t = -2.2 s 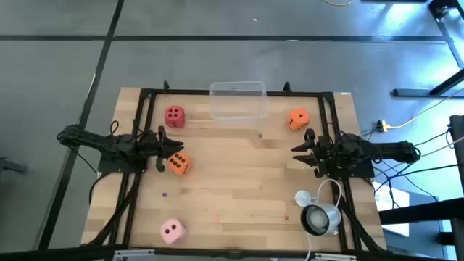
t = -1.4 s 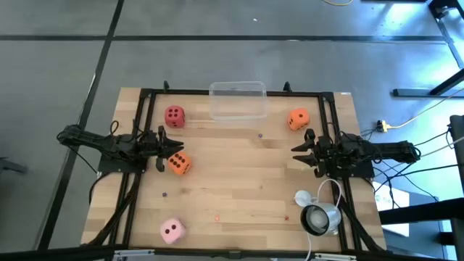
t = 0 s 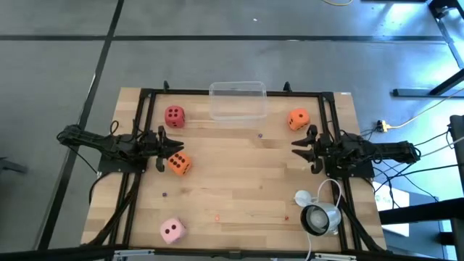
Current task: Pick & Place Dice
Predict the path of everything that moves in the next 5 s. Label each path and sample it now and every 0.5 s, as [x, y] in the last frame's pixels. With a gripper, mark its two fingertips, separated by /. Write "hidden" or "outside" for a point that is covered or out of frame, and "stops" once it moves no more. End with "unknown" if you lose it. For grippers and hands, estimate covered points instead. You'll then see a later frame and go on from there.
robot's left gripper: [184, 145]/[185, 148] [184, 145]/[184, 148] [182, 136]/[182, 138] [179, 130]/[179, 131] [182, 128]/[183, 131] [188, 122]/[191, 133] [185, 127]/[189, 139] [187, 133]/[188, 145] stops
robot's right gripper: [292, 150]/[292, 143] [303, 126]/[303, 122] [305, 121]/[304, 119] [304, 123]/[304, 119] [307, 118]/[310, 112] [304, 136]/[309, 128] [298, 152]/[306, 146] [295, 167]/[304, 163] [299, 172]/[309, 167] [295, 173]/[306, 170] [295, 170]/[304, 167]

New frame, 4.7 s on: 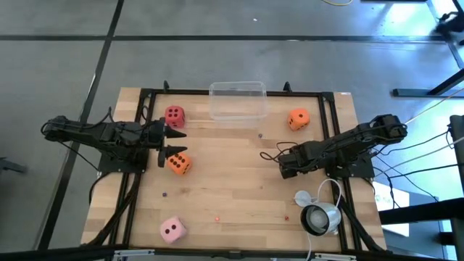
robot's left gripper: [187, 136]/[188, 148] [187, 135]/[188, 147] [187, 134]/[188, 146] [186, 133]/[188, 144] [186, 133]/[188, 144] [187, 134]/[188, 146] [187, 135]/[189, 146] [189, 141]/[190, 150] [194, 144]/[193, 154] stops
robot's right gripper: [295, 172]/[305, 169] [296, 169]/[304, 167] [297, 169]/[302, 168] [297, 170]/[300, 170] [297, 171]/[299, 170] [295, 171]/[297, 170] [278, 160]/[280, 159] [260, 125]/[261, 125] [263, 107]/[265, 107] [254, 97]/[256, 96] [253, 105]/[254, 104]

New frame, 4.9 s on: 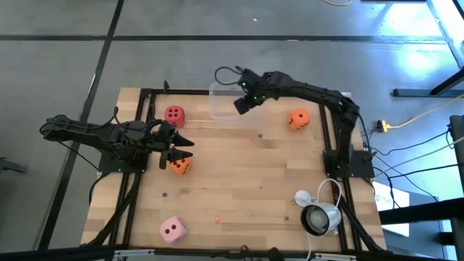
robot's right gripper: [250, 103]/[252, 102] [253, 106]/[255, 105] [251, 107]/[256, 104] [248, 110]/[257, 104] [241, 108]/[249, 104] [232, 107]/[240, 104] [239, 103]/[247, 101] [244, 106]/[252, 104] [253, 107]/[262, 104] [254, 108]/[263, 105] [244, 109]/[252, 106]

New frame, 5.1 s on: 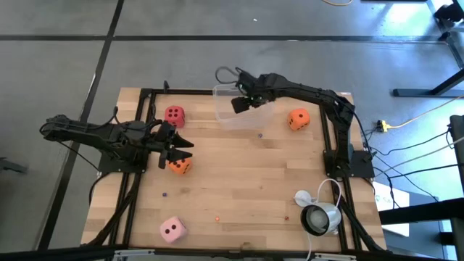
robot's left gripper: [194, 146]/[193, 155] [195, 146]/[193, 155] [195, 142]/[194, 151] [205, 123]/[206, 133] [207, 108]/[210, 117] [209, 94]/[214, 101] [214, 85]/[218, 90] [216, 86]/[218, 91] [216, 86]/[219, 91] [219, 88]/[222, 91] [226, 87]/[227, 87]
robot's right gripper: [247, 105]/[255, 103] [242, 108]/[248, 105] [243, 108]/[249, 105] [246, 107]/[252, 105] [241, 109]/[246, 106] [238, 107]/[244, 105] [246, 105]/[251, 102] [238, 102]/[244, 99] [231, 106]/[238, 103] [229, 96]/[235, 93] [224, 94]/[231, 92]

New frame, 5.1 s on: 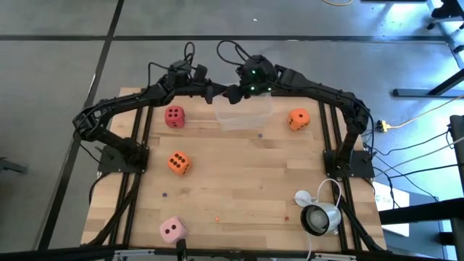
robot's left gripper: [227, 86]/[227, 86] [230, 88]/[230, 88] [233, 90]/[233, 90] [230, 91]/[231, 91] [210, 105]/[210, 107] [175, 122]/[176, 125] [165, 128]/[167, 134] [167, 127]/[170, 133] [172, 126]/[174, 133] stops
robot's right gripper: [223, 94]/[230, 91] [221, 95]/[228, 92] [223, 93]/[230, 91] [225, 91]/[232, 88] [236, 92]/[243, 89] [260, 109]/[268, 104] [285, 112]/[296, 108] [290, 122]/[303, 116] [290, 122]/[307, 114] [285, 121]/[302, 113] [281, 114]/[298, 109]

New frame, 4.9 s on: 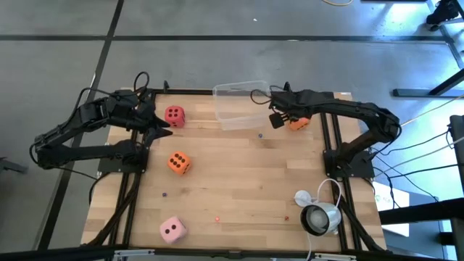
clear plastic container: [243, 105] [243, 105] [243, 105] [243, 105] [236, 104] stops
robot's right gripper: [281, 118]/[298, 112] [282, 103]/[289, 102] [283, 102]/[284, 102] [277, 108]/[277, 108] [268, 114]/[268, 114] [275, 113]/[275, 113] [286, 117]/[294, 114] [288, 123]/[298, 116] [290, 122]/[301, 113] stops

